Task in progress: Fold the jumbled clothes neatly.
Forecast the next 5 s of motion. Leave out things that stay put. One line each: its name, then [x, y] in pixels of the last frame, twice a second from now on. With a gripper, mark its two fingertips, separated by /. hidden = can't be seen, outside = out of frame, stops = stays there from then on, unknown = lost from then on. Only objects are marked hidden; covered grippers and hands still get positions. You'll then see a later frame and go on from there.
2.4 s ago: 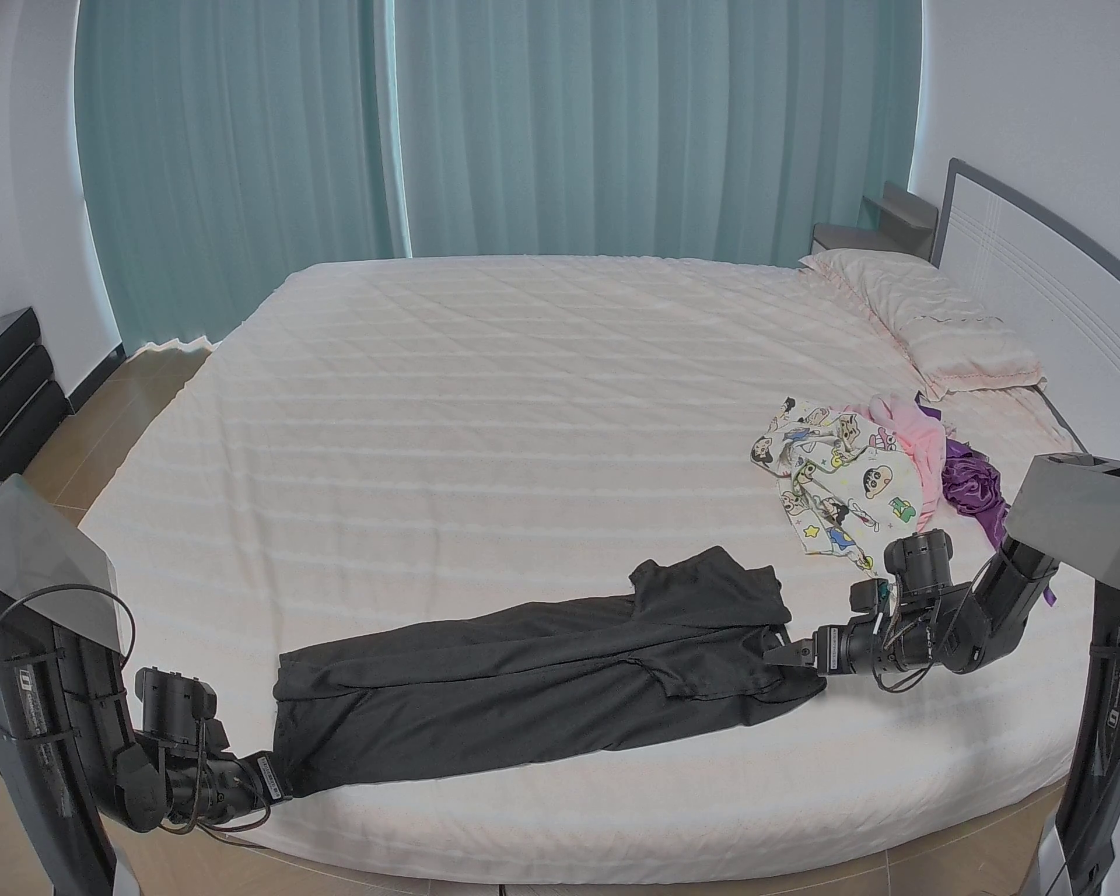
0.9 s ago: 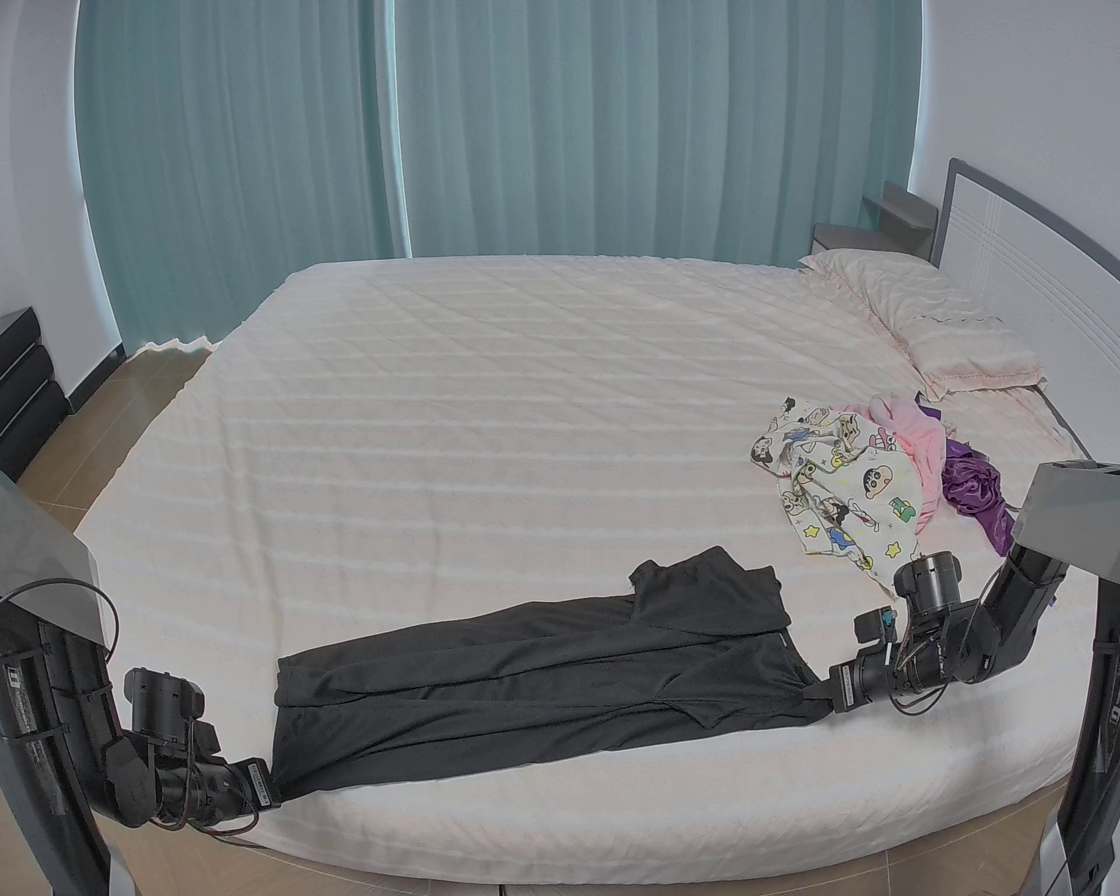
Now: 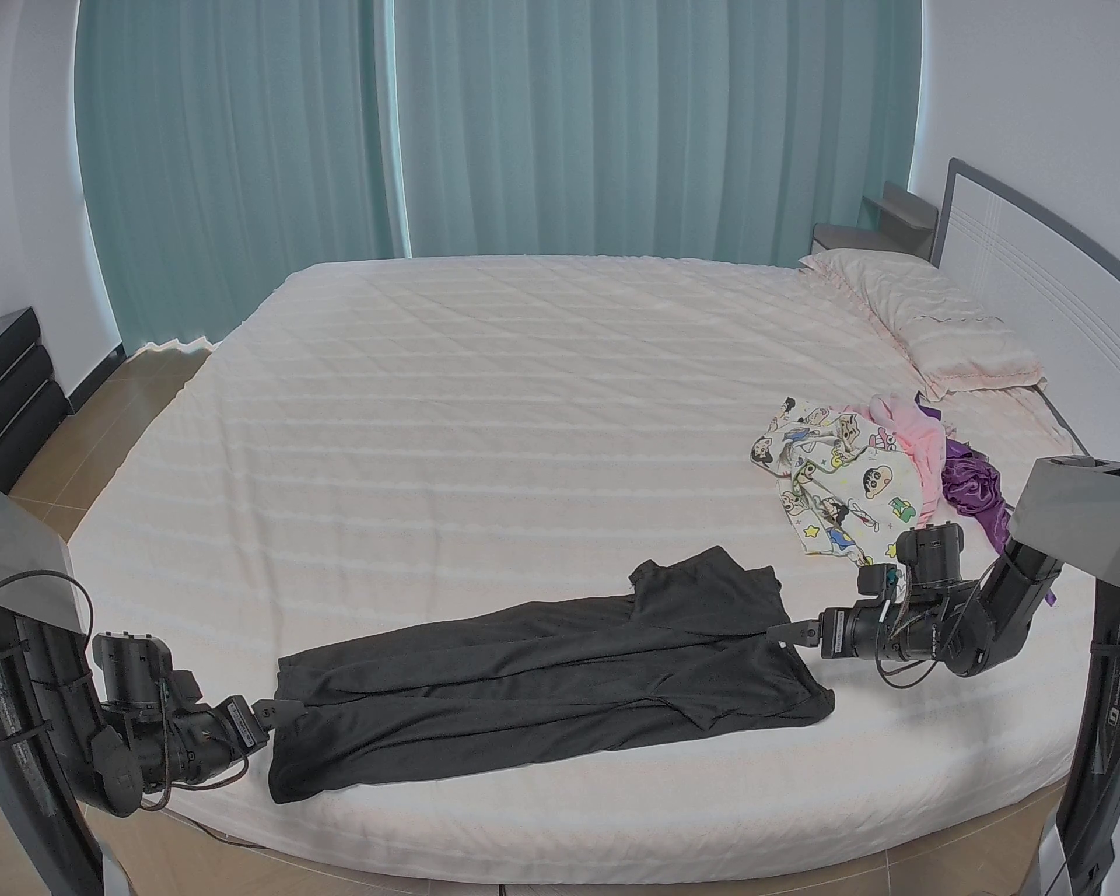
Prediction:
robot's left gripper: [251, 742]/[302, 710] [272, 733]/[323, 704] [280, 739]/[328, 706] [293, 719]/[296, 717] [286, 711]/[288, 708] [285, 711]/[288, 708] [284, 713]/[287, 710] [275, 708]/[277, 706] [277, 707]/[279, 704] [279, 704]/[282, 702] [264, 728]/[304, 685]
robot's right gripper: [770, 630]/[821, 630] [761, 646]/[812, 645] [760, 647]/[811, 646] [758, 630]/[808, 637] [739, 630]/[787, 636] [732, 631]/[770, 635] [757, 628]/[760, 629] [761, 600]/[764, 601] [762, 600]/[764, 601] [758, 607]/[760, 607] [737, 594]/[783, 607]

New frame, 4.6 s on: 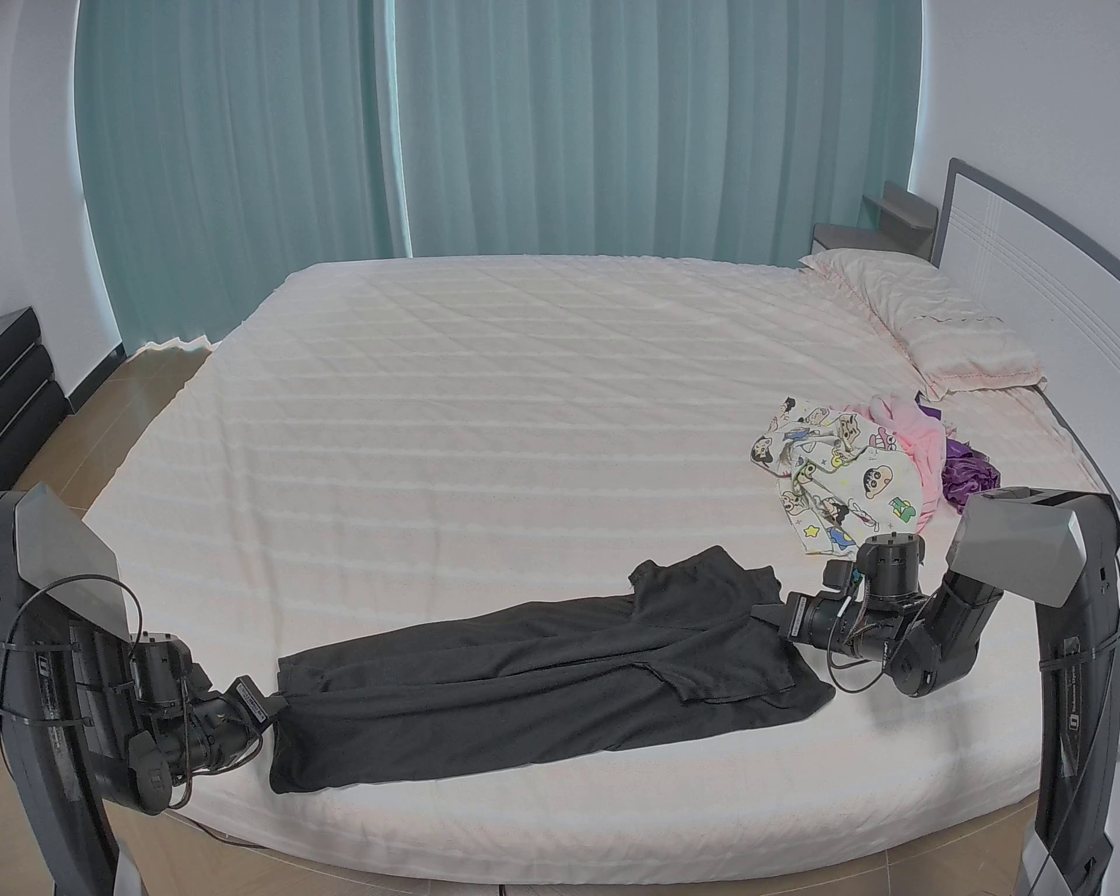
black shirt: [549, 682] [549, 682] [549, 682] [549, 682] [549, 692] [550, 730] stops
robot's left gripper: [280, 706]/[283, 702] [263, 729]/[303, 685] [246, 698]/[277, 645] [251, 690]/[279, 634] [251, 688]/[278, 631] [260, 695]/[290, 640] [267, 738]/[314, 697] [268, 751]/[321, 714] [279, 719]/[283, 717] [277, 685]/[280, 682] [274, 678]/[277, 674]
robot's right gripper: [756, 607]/[762, 609] [742, 582]/[787, 600] [749, 557]/[790, 584] [747, 561]/[788, 588] [746, 565]/[788, 592] [746, 567]/[787, 594] [747, 568]/[788, 594] [746, 569]/[788, 595] [746, 572]/[787, 598] [740, 584]/[782, 609] [733, 607]/[778, 632]

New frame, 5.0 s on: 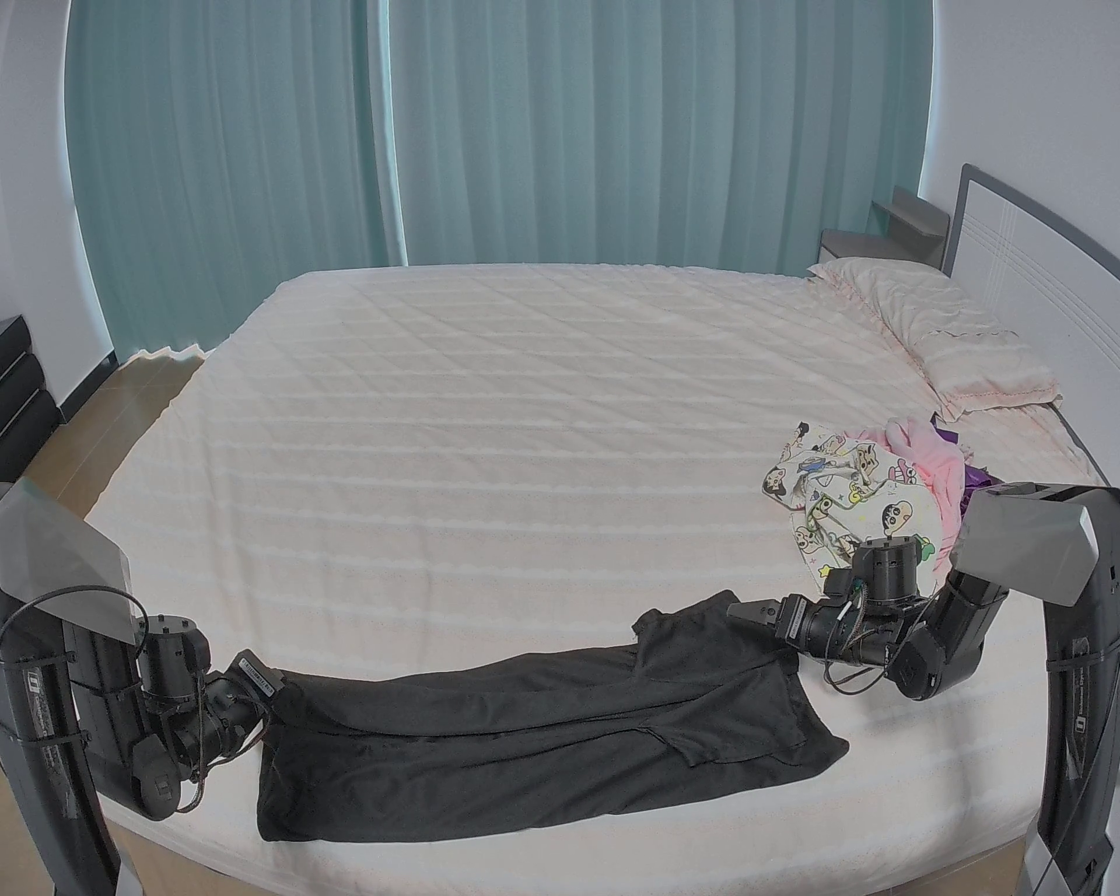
robot's left gripper: [274, 678]/[277, 674] [273, 679]/[276, 676] [273, 681]/[276, 677] [273, 681]/[276, 677] [268, 676]/[271, 672] [267, 675]/[270, 672] [268, 676]/[270, 672] [264, 673]/[266, 669] [253, 662]/[256, 658] [261, 677]/[268, 666] [261, 708]/[296, 655]
robot's right gripper: [733, 607]/[778, 632] [753, 626]/[803, 643] [740, 641]/[791, 653] [759, 651]/[773, 654] [767, 631]/[770, 632] [748, 631]/[784, 640] [743, 625]/[779, 635] [763, 613]/[766, 614] [761, 587]/[764, 588] [762, 594]/[765, 595] [762, 598]/[764, 599]

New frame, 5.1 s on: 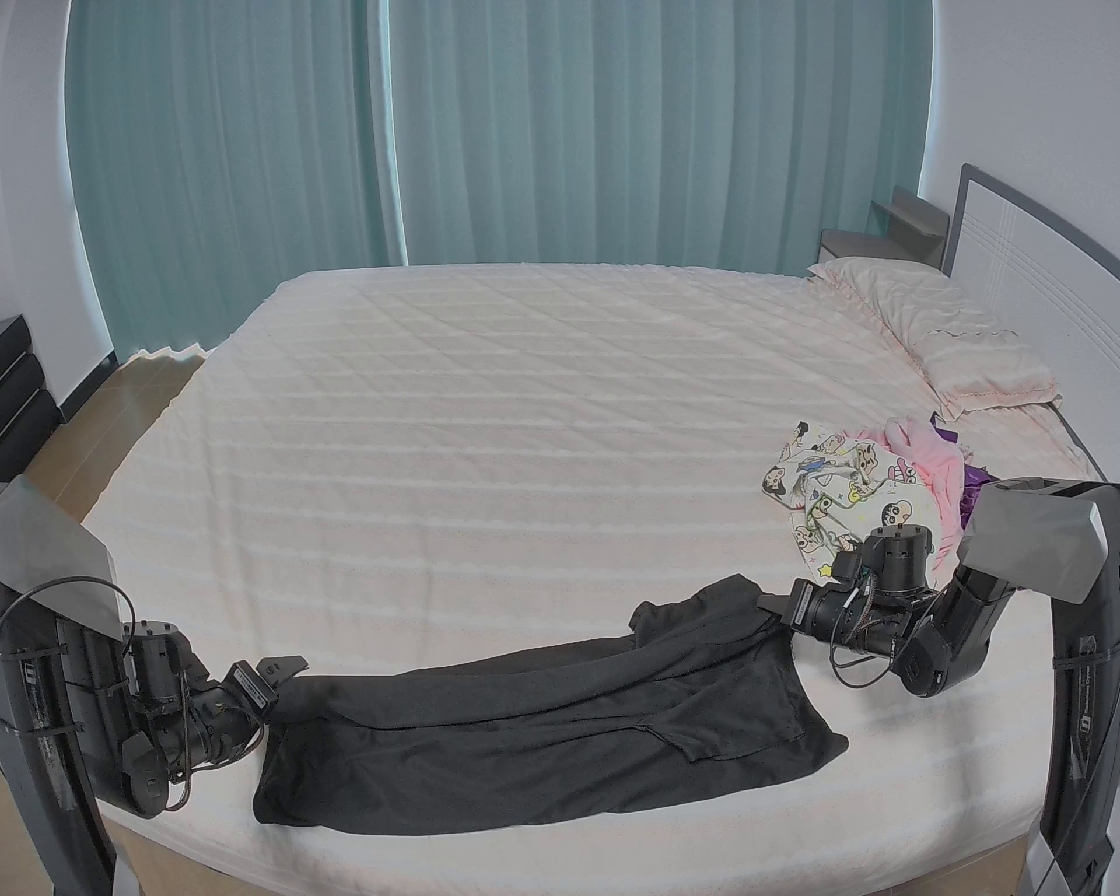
robot's left gripper: [265, 713]/[301, 662] [257, 736]/[300, 695] [267, 701]/[270, 698] [257, 667]/[259, 664] [255, 677]/[257, 674] [259, 713]/[261, 711] [265, 741]/[273, 736] [236, 736]/[280, 696] [230, 717]/[278, 695] [260, 738]/[316, 729] [273, 739]/[330, 732]
robot's right gripper: [761, 599]/[764, 600] [760, 600]/[763, 601] [760, 600]/[762, 602] [760, 584]/[763, 585] [772, 586]/[774, 588] [777, 624]/[780, 624] [780, 659]/[784, 658] [764, 644]/[812, 642] [767, 618]/[811, 628] [761, 624]/[806, 632] [759, 624]/[804, 632]

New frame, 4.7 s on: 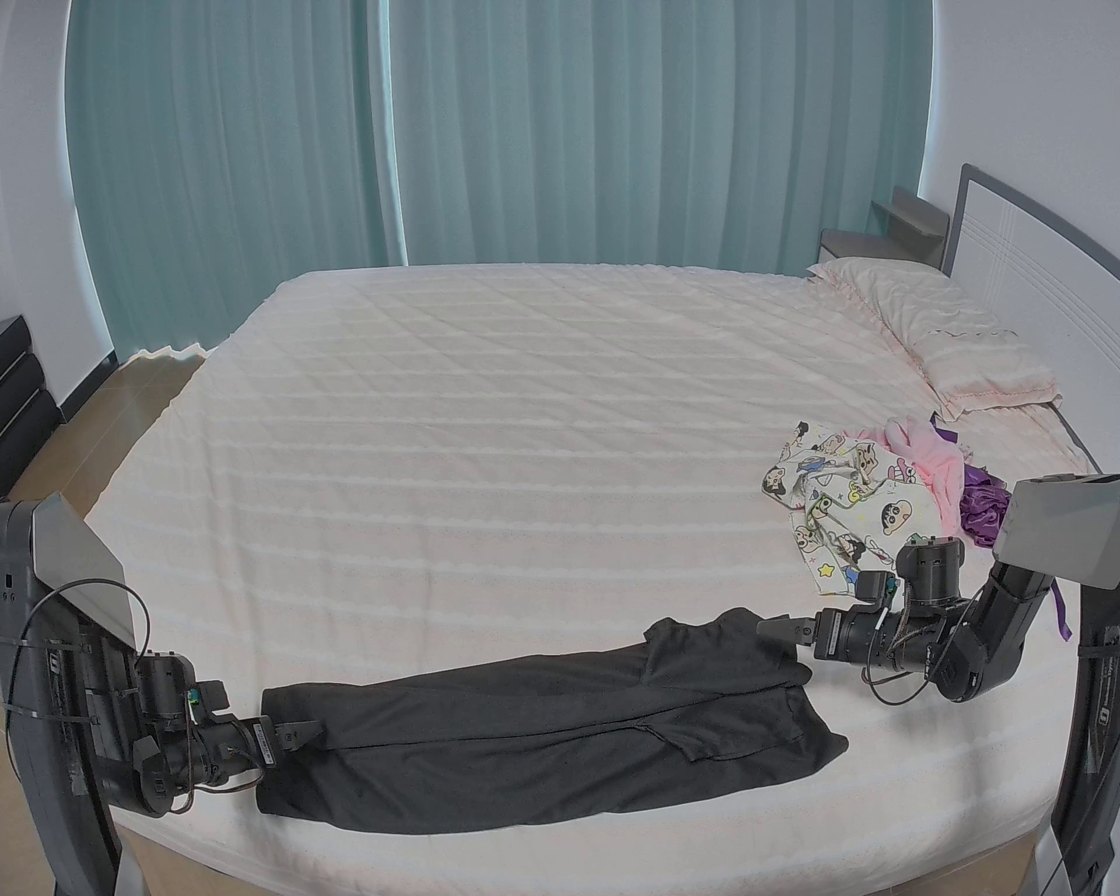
black shirt: [549, 733] [549, 733] [549, 733] [535, 729] [517, 725] [493, 719] [498, 721] stops
robot's left gripper: [261, 736]/[318, 727] [278, 739]/[335, 734] [301, 739]/[306, 739] [277, 729]/[282, 728] [249, 713]/[253, 711] [219, 704]/[223, 702] [229, 715]/[259, 701] [240, 735]/[283, 717] [234, 715]/[278, 699] [215, 718]/[267, 706] [225, 713]/[265, 703]

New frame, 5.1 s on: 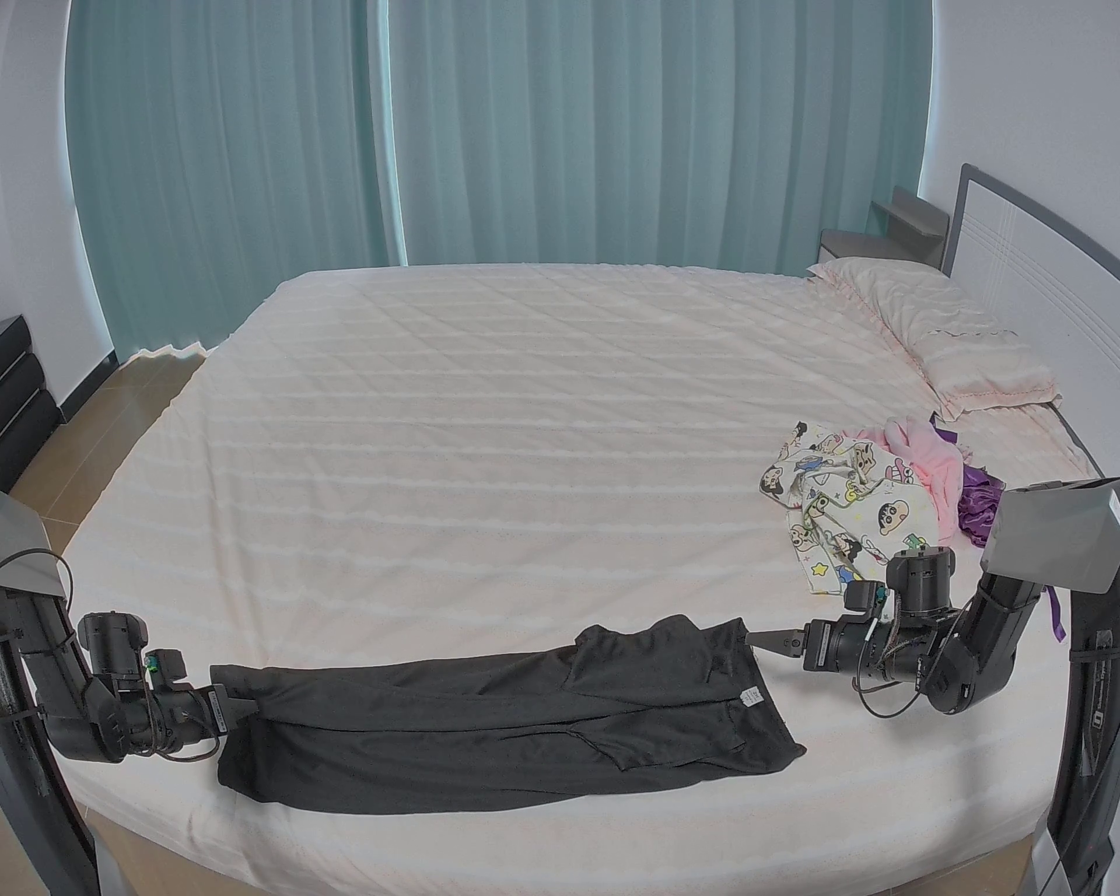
black shirt: [502, 723] [501, 726] [465, 725] [413, 731] [439, 731] [468, 731] [504, 730] [523, 732] [530, 733] [531, 712] [555, 697]
robot's left gripper: [236, 710]/[256, 706] [234, 722]/[237, 721] [179, 682]/[182, 681] [123, 673]/[126, 671] [189, 671]/[192, 668] [333, 644]/[338, 642] [524, 629]/[531, 627] [563, 651]/[626, 626] [509, 688]/[606, 641] [412, 741]/[484, 676] [378, 742]/[425, 662]
robot's right gripper: [749, 635]/[795, 640] [749, 636]/[795, 640] [749, 637]/[795, 642] [749, 635]/[795, 640] [749, 635]/[795, 640] [749, 635]/[795, 640] [748, 637]/[794, 641] [747, 638]/[793, 642] [738, 641]/[785, 644] [704, 640]/[756, 647] [691, 648]/[746, 652]

